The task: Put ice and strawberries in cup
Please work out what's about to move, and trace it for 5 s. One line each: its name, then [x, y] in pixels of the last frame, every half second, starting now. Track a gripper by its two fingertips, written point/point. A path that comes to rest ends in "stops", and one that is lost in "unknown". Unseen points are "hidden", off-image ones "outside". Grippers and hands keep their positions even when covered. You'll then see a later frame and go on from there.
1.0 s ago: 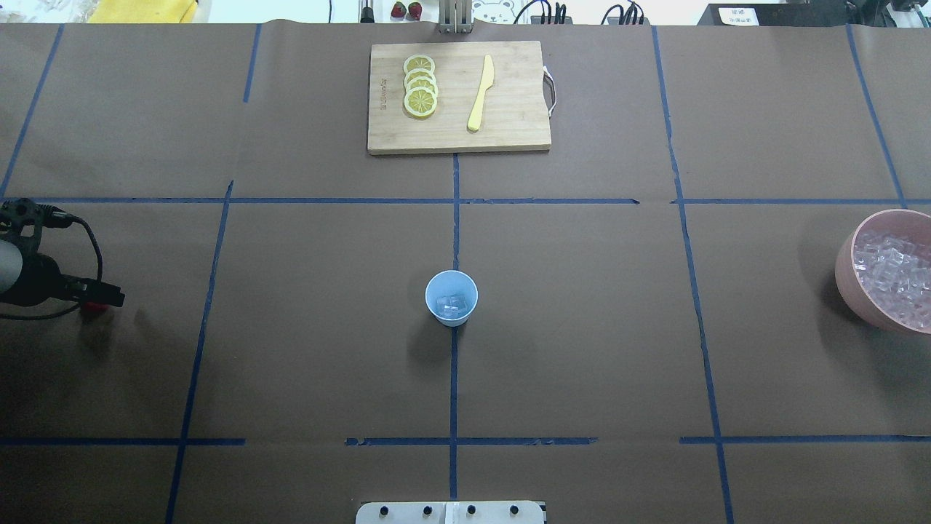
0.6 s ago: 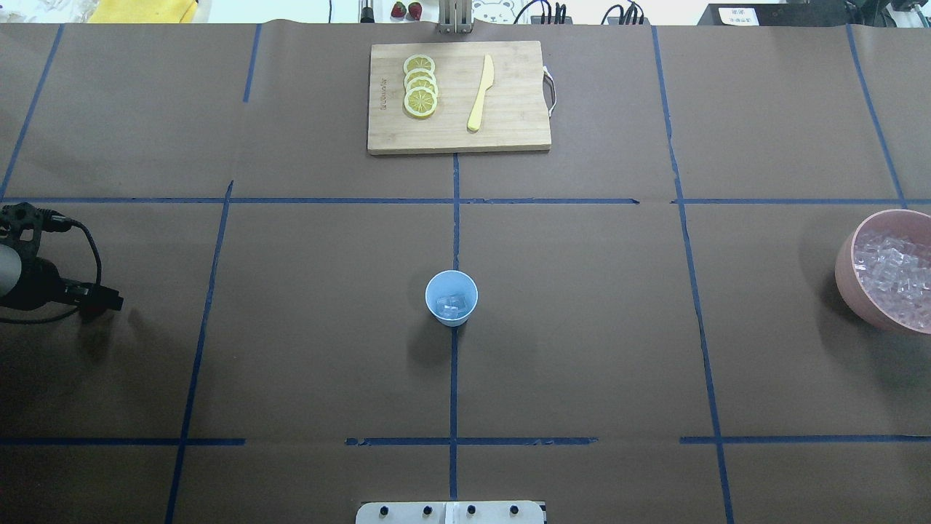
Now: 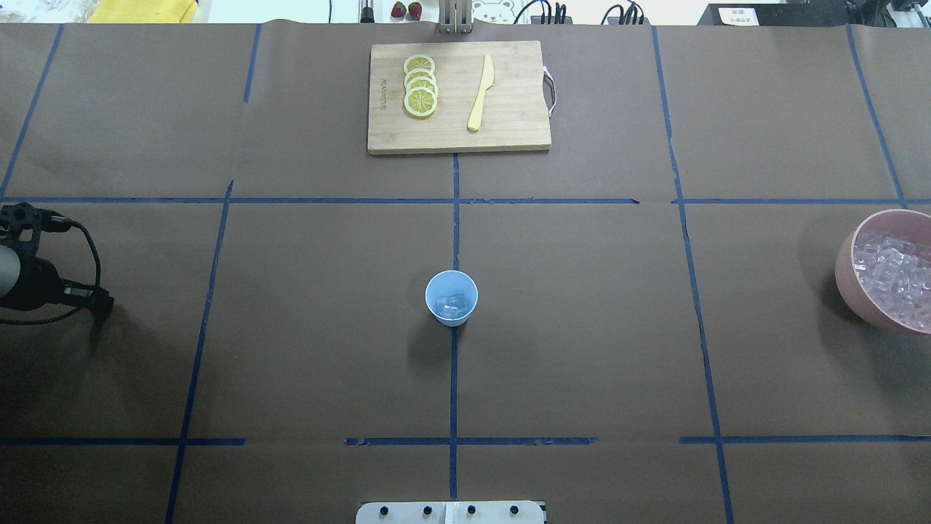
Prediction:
red strawberry: hidden hidden hidden hidden [168, 282] [297, 278] [385, 279] [449, 282] [452, 287] stops
robot's left gripper: [92, 300]/[111, 303] [98, 295]/[117, 298] [103, 293]/[124, 296] [99, 294]/[123, 297] [165, 279]/[191, 282] [287, 276]/[313, 277] [389, 274]/[414, 272] [436, 283]/[460, 280] [439, 287]/[462, 285] [422, 287]/[476, 281] [400, 285]/[462, 282]

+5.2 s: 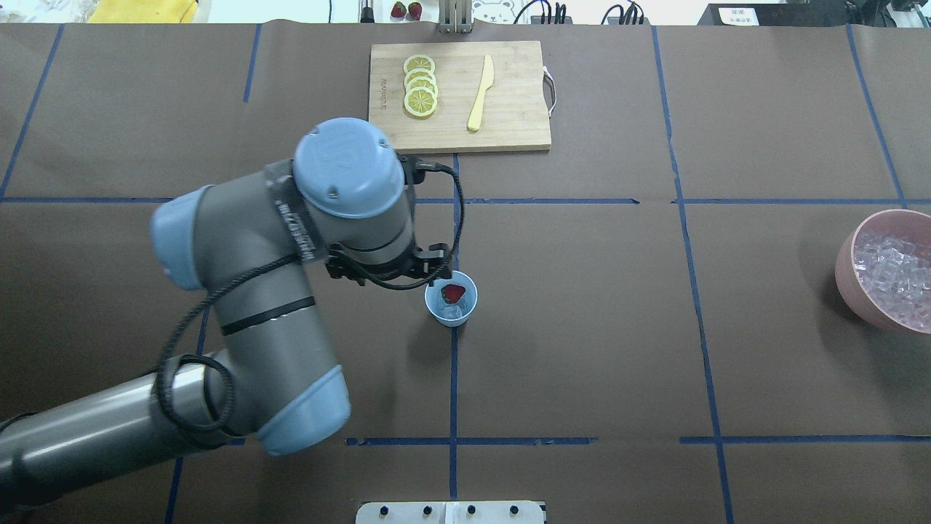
robot's left gripper: [365, 277]/[427, 279] [207, 239]/[270, 254] [6, 181]/[64, 208] outside outside outside outside outside outside stops

